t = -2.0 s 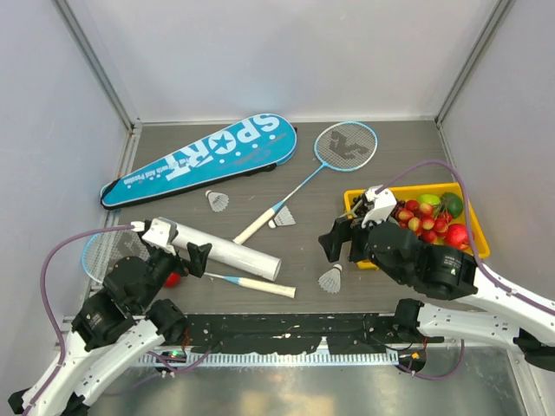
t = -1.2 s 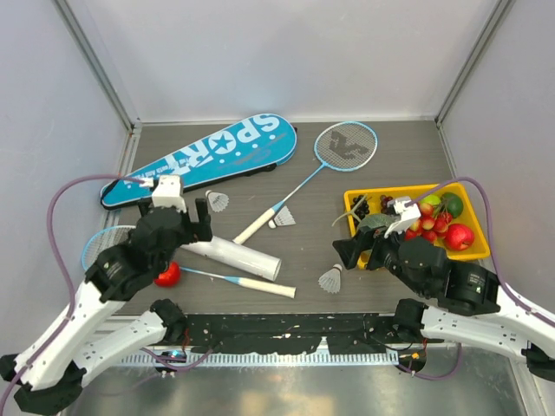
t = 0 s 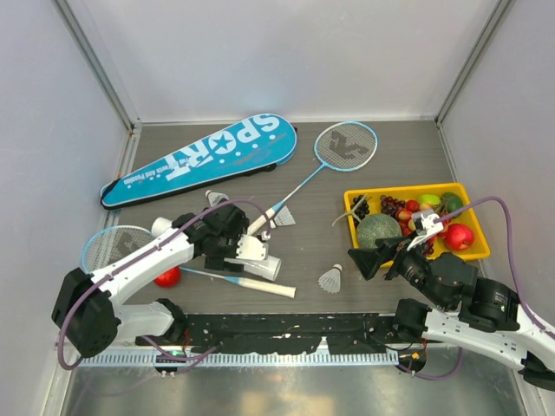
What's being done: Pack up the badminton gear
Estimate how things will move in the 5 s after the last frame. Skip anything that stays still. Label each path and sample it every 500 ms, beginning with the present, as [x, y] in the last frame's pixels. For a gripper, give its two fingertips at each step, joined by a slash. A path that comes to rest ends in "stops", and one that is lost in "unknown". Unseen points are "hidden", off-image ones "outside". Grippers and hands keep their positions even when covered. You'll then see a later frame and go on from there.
white shuttlecock tube: [217, 249] [217, 249] [216, 245] [215, 237] [220, 225] [221, 231] [222, 233] [227, 232] [224, 228] [215, 227] [215, 226]
clear round tube lid: [276, 270] [276, 270] [278, 264] [282, 248] [276, 220] [262, 222] [264, 225] [272, 225] [307, 196] [318, 197] [320, 209]
robot's left gripper: [225, 231]/[221, 261] [229, 240]/[223, 267] [232, 245]/[228, 264] [232, 232]/[231, 250] [224, 212]/[233, 231] [223, 219]/[234, 238] [228, 222]/[238, 241] [230, 221]/[239, 240] [221, 218]/[232, 236] [214, 217]/[227, 234] [214, 213]/[228, 230]
robot's right gripper: [349, 250]/[374, 240] [357, 248]/[382, 239] [363, 247]/[388, 239] [363, 247]/[388, 240] [341, 243]/[356, 237] [285, 225]/[296, 218] [268, 218]/[278, 212] [278, 214]/[279, 214] [320, 189]/[320, 189] [331, 187]/[332, 187] [332, 207]/[333, 207]

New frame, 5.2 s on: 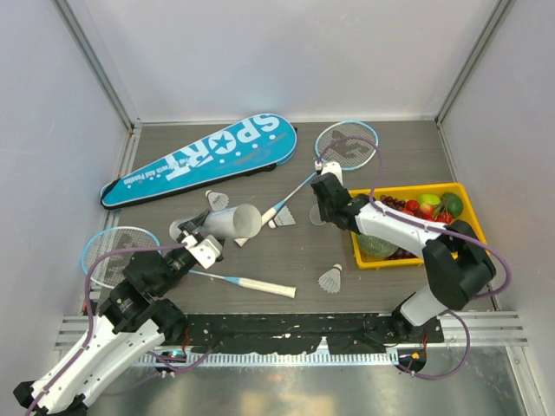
white shuttlecock tube: [216, 225] [218, 226] [214, 224] [212, 222] [213, 222] [213, 222] [214, 223] [216, 225] [220, 229] [223, 235] [225, 237]
white shuttlecock: [330, 278] [330, 278] [330, 278] [330, 278] hidden hidden hidden hidden [314, 237] [270, 255] [270, 257]
robot's left gripper: [214, 213]/[228, 230] [216, 214]/[230, 231] [210, 210]/[226, 227] [208, 210]/[224, 225] [209, 210]/[225, 225] [209, 210]/[225, 225] [210, 210]/[225, 226] [215, 213]/[228, 229] [223, 219]/[233, 237] [226, 223]/[236, 242] [227, 224]/[237, 242]
robot's right gripper: [329, 210]/[330, 210] [319, 209]/[330, 207] [318, 242]/[332, 234] [322, 276]/[338, 264] [327, 278]/[342, 266] [330, 276]/[340, 268] [337, 269]/[337, 269] [334, 242]/[335, 242] [321, 227]/[322, 227] [279, 246]/[279, 246] [281, 249]/[281, 248]

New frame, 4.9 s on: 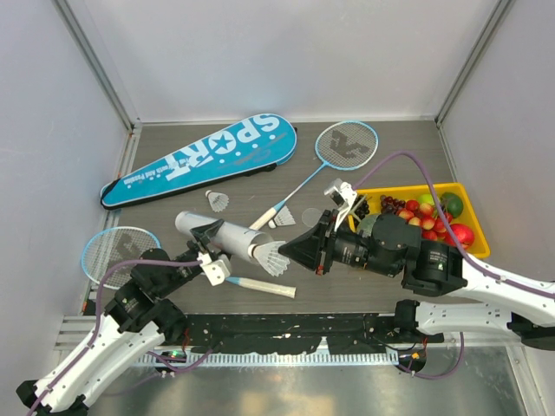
white shuttlecock: [271, 257] [266, 257] [258, 249] [258, 249] hidden hidden [254, 245] stops
robot's right gripper: [279, 248]/[280, 248] [276, 249]/[277, 249] [268, 248]/[280, 239] [263, 249]/[280, 236] [255, 240]/[266, 233] [247, 241]/[266, 229] [264, 240]/[285, 223] [301, 211]/[321, 201] [290, 224]/[307, 217] [283, 223]/[297, 217] [287, 221]/[288, 221]

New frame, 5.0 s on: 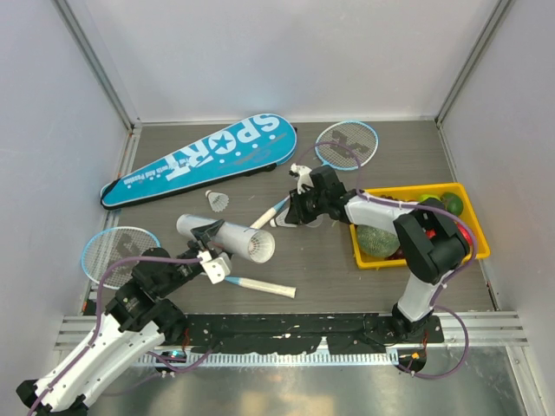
white shuttlecock tube: [225, 237] [225, 235] [222, 230] [221, 230] [221, 231] [220, 231] [218, 230] [216, 228] [212, 226] [201, 222] [195, 219]
white shuttlecock: [255, 245] [258, 238] [258, 224] hidden hidden hidden hidden hidden hidden hidden hidden
white shuttlecock: [284, 219] [305, 213] [311, 206] [293, 213] [275, 220] [259, 226] [255, 225] [252, 224] [246, 223] [224, 222] [213, 221]
robot's left gripper: [227, 224]/[237, 243] [227, 223]/[237, 241] [223, 218]/[234, 236] [223, 219]/[234, 237] [224, 219]/[234, 237] [224, 220]/[234, 238] [224, 221]/[234, 240] [223, 222]/[233, 240] [210, 213]/[224, 229] [192, 207]/[210, 221] [189, 206]/[208, 219]
robot's right gripper: [287, 221]/[288, 221] [307, 216]/[308, 216] [318, 213]/[318, 213] [294, 227]/[294, 227] [269, 232]/[270, 232] [258, 234]/[258, 233] [253, 236]/[253, 235] [248, 237]/[257, 226] [273, 223]/[291, 204] [262, 189]/[282, 185] [229, 190]/[244, 193]

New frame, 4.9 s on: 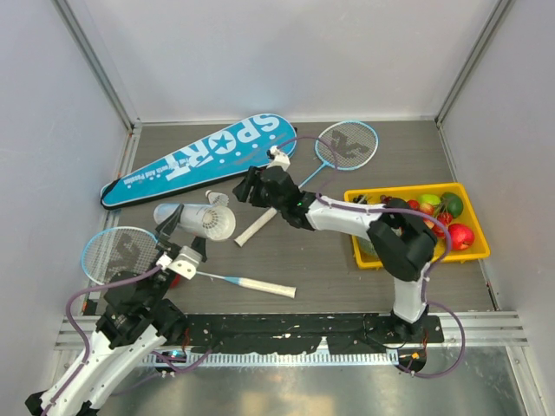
white shuttlecock tube: [195, 219] [195, 219] [195, 219] [197, 219] [207, 220] [216, 223] [218, 229] [220, 235] stops
white shuttlecock: [213, 221] [211, 220] [211, 220] [215, 220] [231, 219] [254, 219] [260, 227] [266, 235] hidden hidden hidden
white shuttlecock: [217, 200] [217, 200] [217, 200] [225, 195] [260, 190] [320, 200] [308, 216] [295, 232] [277, 235] hidden hidden
robot's left gripper: [189, 206]/[208, 219] [188, 206]/[208, 219] [188, 206]/[208, 219] [190, 206]/[209, 219] [203, 207]/[220, 222] [217, 211]/[229, 228] [224, 215]/[232, 234] [226, 223]/[233, 241] stops
robot's right gripper: [235, 191]/[251, 194] [214, 195]/[226, 200] [214, 200]/[218, 202] [224, 201]/[224, 202] [259, 194]/[259, 194] [324, 210]/[324, 210] [326, 227]/[326, 227] [298, 242]/[299, 242] [275, 247]/[275, 247] [263, 245]/[264, 245] [257, 247]/[258, 246]

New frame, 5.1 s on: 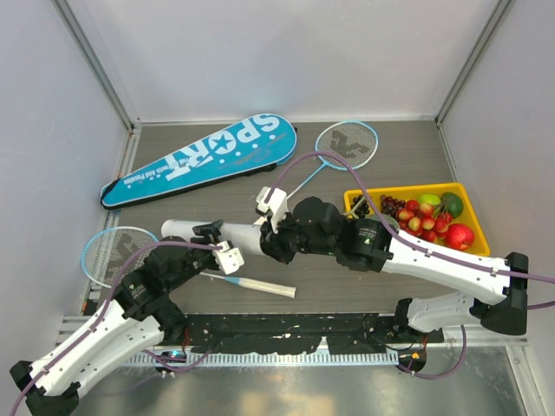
robot's right gripper: [257, 247]/[258, 245] [266, 248]/[278, 229] [269, 234]/[286, 217] [261, 233]/[272, 222] [281, 217]/[301, 200] [298, 204]/[311, 198] [303, 220]/[311, 217] [303, 223]/[308, 220] stops

